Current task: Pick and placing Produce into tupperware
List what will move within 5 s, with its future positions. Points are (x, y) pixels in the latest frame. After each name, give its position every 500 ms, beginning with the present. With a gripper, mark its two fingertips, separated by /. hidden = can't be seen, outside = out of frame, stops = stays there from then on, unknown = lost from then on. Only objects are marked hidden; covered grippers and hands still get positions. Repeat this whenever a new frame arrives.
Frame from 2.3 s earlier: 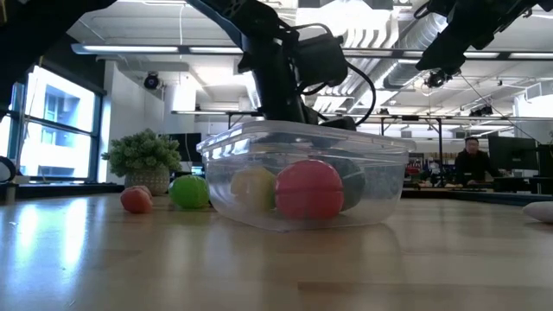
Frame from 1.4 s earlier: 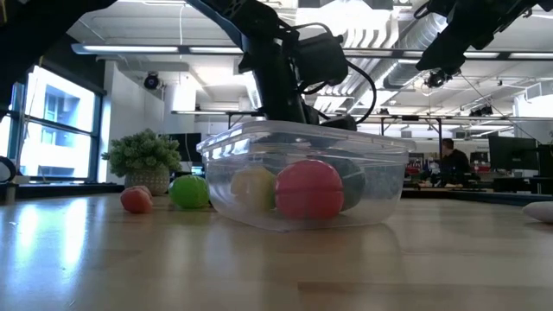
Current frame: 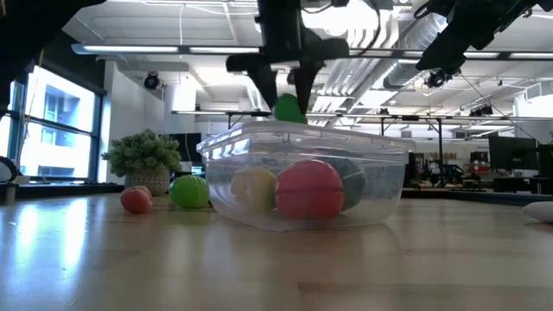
green toy pear: (289, 111) (283, 101) (277, 90) (277, 135) (280, 153) (281, 164) (282, 176) (283, 187) stops
yellow toy fruit: (254, 189) (254, 189) (254, 189) (254, 189) (254, 189) (249, 189) (243, 190) (238, 190) stops
dark green toy watermelon: (336, 184) (336, 184) (336, 184) (336, 184) (336, 184) (344, 183) (352, 183) (360, 182) stops
robot's left gripper: (276, 111)/(300, 111) (263, 70)/(289, 69) (264, 96)/(296, 95) (260, 141)/(293, 143) (253, 141)/(296, 145) (249, 108)/(289, 111) (237, 71)/(269, 73) (230, 106)/(255, 104) (236, 109)/(251, 112) (259, 122)/(271, 122) (252, 132)/(259, 128)

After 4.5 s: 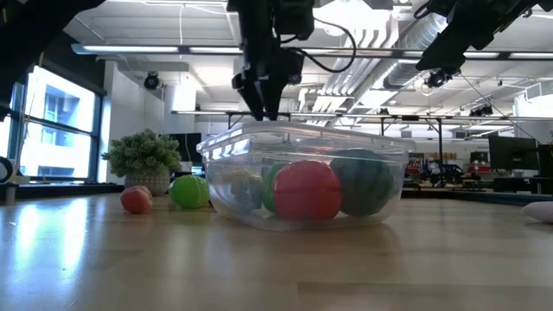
robot's left gripper: (259, 122)/(271, 122) (252, 132)/(259, 128) (252, 168)/(253, 162) (264, 172)/(260, 171) (263, 193)/(254, 196) (271, 191)/(263, 194) (270, 191)/(265, 193) (271, 202)/(267, 204) stops

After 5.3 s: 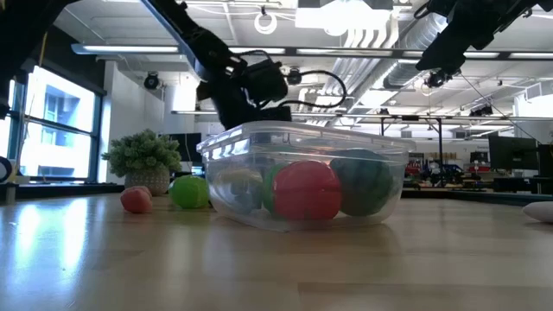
robot's left gripper: (276, 191)/(275, 191) (289, 148)/(288, 145) (300, 126)/(296, 125) (309, 159)/(305, 159) (307, 162)/(301, 162) (277, 135)/(271, 135) (235, 148)/(232, 147) (230, 169)/(228, 169) (233, 176)/(227, 176) (234, 183)/(226, 183) (230, 194)/(222, 195)

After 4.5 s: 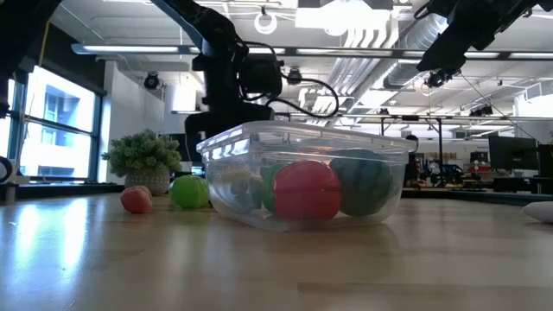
small red berry: hidden hidden hidden hidden hidden hidden hidden hidden (302, 78) (312, 131) hidden
robot's left gripper: (234, 183)/(226, 183) (230, 194)/(222, 195) (234, 195)/(227, 196) (231, 201)/(224, 203) (230, 201)/(225, 203) (230, 202)/(226, 203) (232, 191)/(229, 192) (255, 143)/(251, 139) (307, 92)/(299, 86) (315, 153)/(307, 151) (309, 164)/(301, 163)

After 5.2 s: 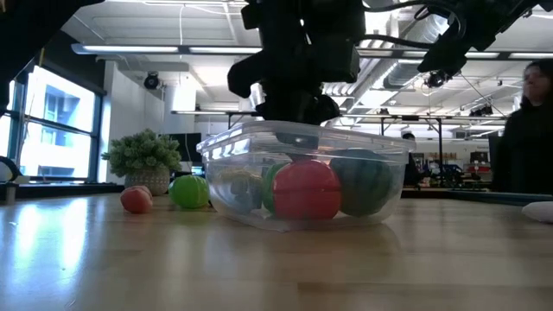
robot's left gripper: (310, 164)/(300, 162) (302, 158)/(292, 155) (250, 138)/(244, 135) (215, 150)/(212, 147) (194, 184)/(185, 184) (211, 183)/(200, 184) (205, 188)/(192, 188) (211, 188)/(199, 189) stops

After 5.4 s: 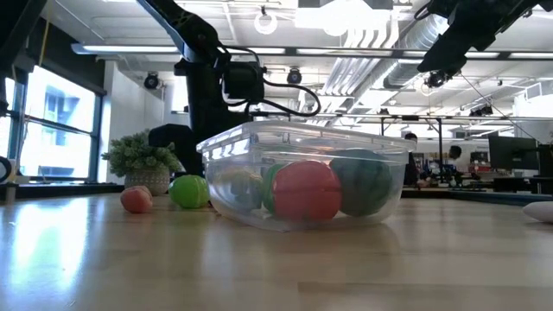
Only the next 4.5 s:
red strawberry with green leaves: hidden hidden hidden hidden hidden hidden hidden hidden (282, 41) (306, 65)
robot's left gripper: (222, 188)/(201, 190) (216, 192)/(197, 194) (220, 195)/(201, 200) (216, 197)/(196, 200) (216, 197)/(197, 200) (209, 198)/(199, 199) (211, 197)/(202, 199) (233, 156)/(226, 157) (283, 46)/(278, 39) (306, 77)/(299, 71)

